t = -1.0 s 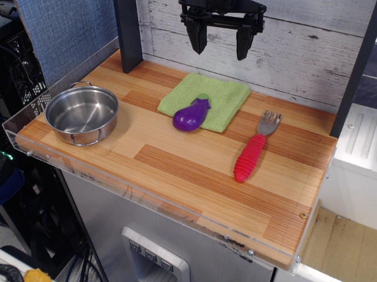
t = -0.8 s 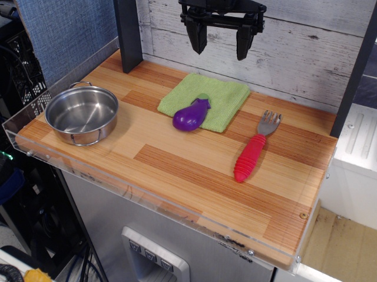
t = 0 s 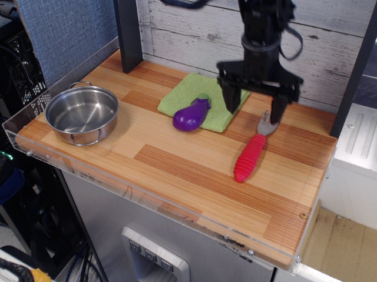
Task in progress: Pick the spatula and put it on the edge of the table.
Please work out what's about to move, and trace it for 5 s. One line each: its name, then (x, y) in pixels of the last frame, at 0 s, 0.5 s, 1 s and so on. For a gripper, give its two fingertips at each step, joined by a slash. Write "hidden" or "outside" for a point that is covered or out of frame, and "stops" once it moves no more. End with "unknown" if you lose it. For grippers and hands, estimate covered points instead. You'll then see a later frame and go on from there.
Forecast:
red-handled fork: (256, 147) (256, 147) (256, 147) (263, 150) (266, 151) (231, 130) (133, 123) (115, 123) (133, 127) (128, 136) (127, 140)
black robot gripper: (232, 112)/(274, 123) (246, 124)/(288, 136) (243, 146)/(285, 159) (252, 146)/(280, 158) (258, 147)/(279, 157) (226, 125)/(247, 134) (131, 119)/(150, 124) (113, 120)/(130, 125) (130, 124)/(148, 130) (123, 134)/(141, 140) (117, 141)/(140, 148)

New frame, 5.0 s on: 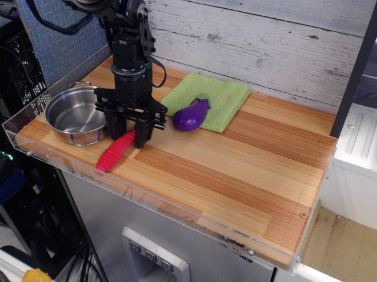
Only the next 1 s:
black robot gripper: (117, 141)/(140, 148) (121, 110)/(158, 119) (138, 88)/(180, 100)

